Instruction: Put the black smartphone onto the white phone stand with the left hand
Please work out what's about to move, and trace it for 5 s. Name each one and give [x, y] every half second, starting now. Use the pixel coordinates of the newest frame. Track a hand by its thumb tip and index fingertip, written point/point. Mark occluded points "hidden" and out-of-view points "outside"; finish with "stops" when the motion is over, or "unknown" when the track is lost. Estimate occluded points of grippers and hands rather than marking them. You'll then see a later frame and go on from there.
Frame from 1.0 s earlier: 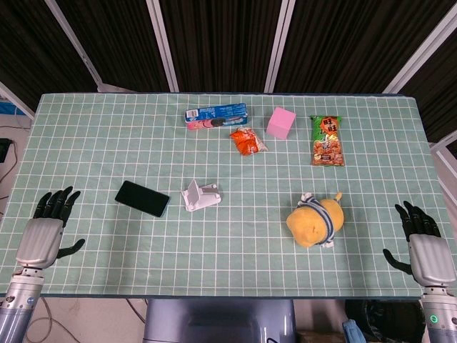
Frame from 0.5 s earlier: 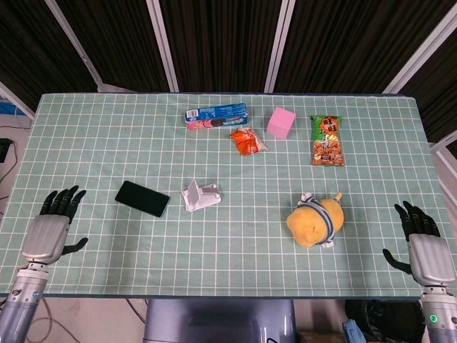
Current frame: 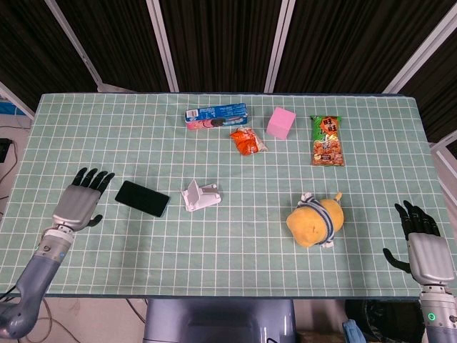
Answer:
black smartphone: [142, 199] [142, 199] [142, 199] [142, 199] [142, 199] [142, 199] [142, 199] [141, 199] [143, 199] [146, 196] [155, 187]
left robot hand: [101, 216]/[114, 174] [119, 207]/[133, 173] [130, 210]/[146, 177] [136, 214]/[153, 182] [137, 215]/[154, 184] [137, 216]/[154, 185] [137, 216]/[153, 186] [135, 215]/[152, 186] [136, 215]/[154, 186] [139, 212]/[156, 183] [153, 203]/[163, 173]

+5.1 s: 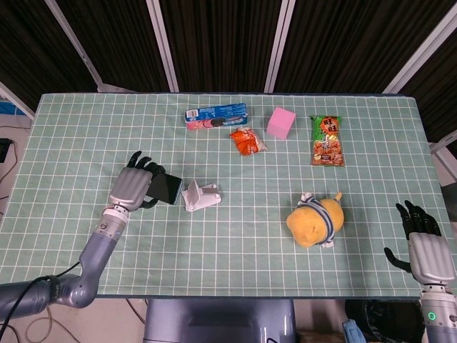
black smartphone: [157, 186] [176, 189] [185, 186] [189, 186] stops
left robot hand: [156, 201]/[164, 171] [179, 204]/[177, 175] [190, 201]/[186, 175] [193, 201]/[190, 175] [196, 200]/[193, 176] [196, 201]/[193, 176] [197, 202]/[194, 177] [197, 202]/[194, 177] [195, 200]/[193, 176] [193, 199]/[192, 175] [191, 198]/[189, 171]

